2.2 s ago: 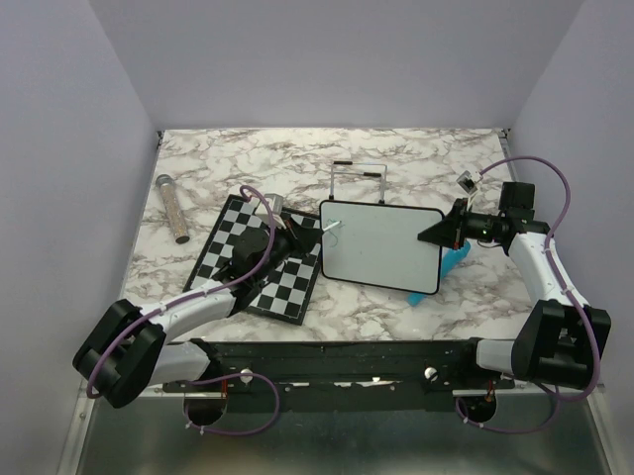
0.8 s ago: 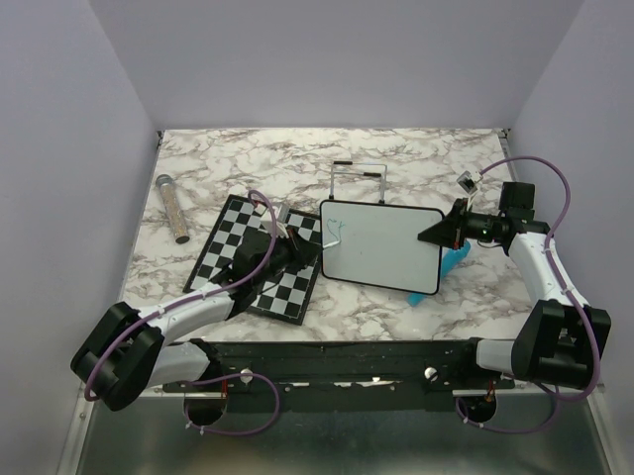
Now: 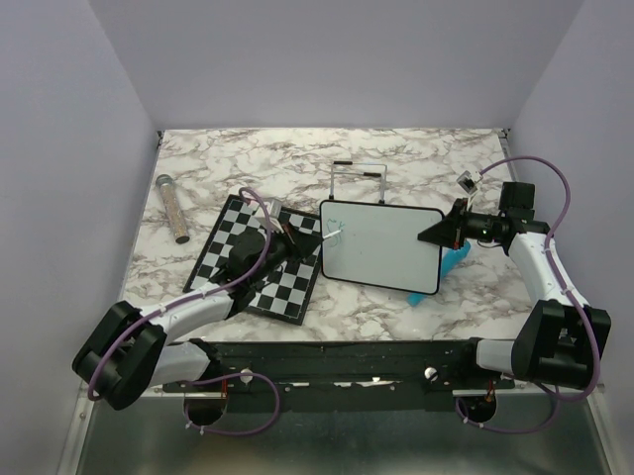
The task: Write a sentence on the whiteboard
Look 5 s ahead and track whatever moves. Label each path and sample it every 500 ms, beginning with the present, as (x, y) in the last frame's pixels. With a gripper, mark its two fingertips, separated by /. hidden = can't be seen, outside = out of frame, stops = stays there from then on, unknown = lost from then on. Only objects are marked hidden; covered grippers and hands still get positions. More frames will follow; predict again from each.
white marker pen: (323, 238) (328, 238) (327, 241) (328, 246) (330, 241) (333, 237) (332, 240) (334, 242) (338, 238) (339, 241) (338, 244)
robot's left gripper: (322, 236)/(322, 236) (326, 237)/(326, 237) (325, 239)/(325, 239) (326, 245)/(326, 245) (327, 239)/(327, 239) (332, 234)/(332, 234) (330, 238)/(330, 238) (332, 241)/(332, 241) (336, 233)/(336, 233) (338, 238)/(338, 238) (335, 243)/(335, 243)

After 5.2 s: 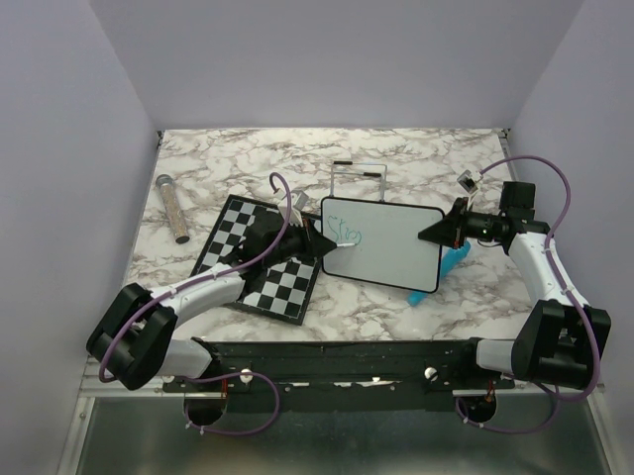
white marker pen: (337, 245) (337, 236) (341, 236) (346, 237) (345, 234) (344, 235) (342, 239) (344, 240) (345, 239) (346, 239) (345, 244)
robot's left gripper: (334, 242)/(335, 242) (335, 233)/(335, 233) (340, 232)/(340, 232) (344, 234)/(345, 235) (344, 232)/(344, 232) (340, 229)/(341, 229) (339, 235)/(340, 235) (342, 240)/(342, 240) (343, 236)/(344, 236) stops

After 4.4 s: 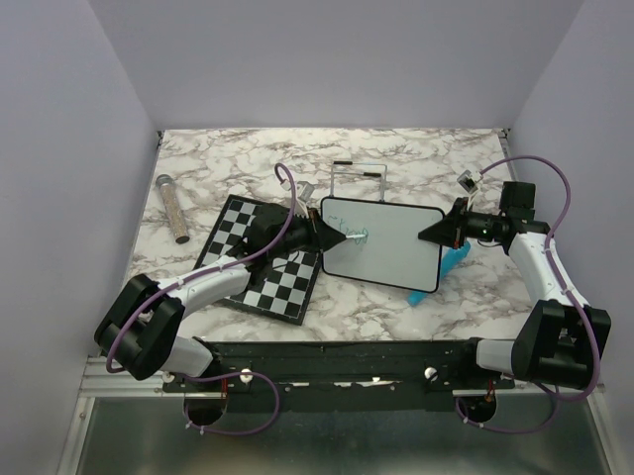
white marker pen: (346, 237) (345, 243) (345, 248) (342, 253) (336, 234) (328, 237) (331, 243) (344, 243) (351, 242) stops
robot's left gripper: (344, 234)/(344, 234) (343, 233)/(344, 233) (345, 240)/(345, 240) (340, 251)/(340, 251) (337, 231)/(337, 232) (325, 231)/(325, 231) (321, 245)/(321, 245) (342, 251)/(342, 251) (351, 239)/(352, 239) stops

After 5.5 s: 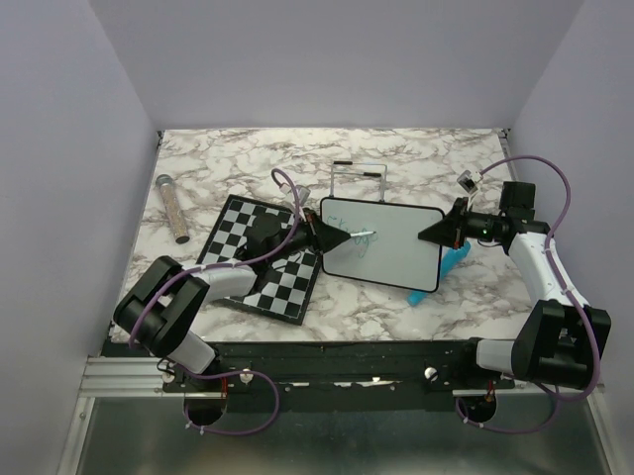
white marker pen: (351, 236) (347, 240) (352, 248) (356, 241) (357, 237) (357, 238) (357, 246) (359, 240) (366, 232) (356, 228) (332, 251)
robot's left gripper: (349, 232)/(349, 232) (345, 237)/(345, 238) (350, 245)/(350, 245) (355, 238)/(355, 239) (357, 229)/(358, 229) (356, 235)/(356, 235) (355, 243)/(355, 243) (357, 235)/(358, 236) (363, 228)/(363, 228) (355, 225)/(356, 225) (330, 251)/(330, 251)

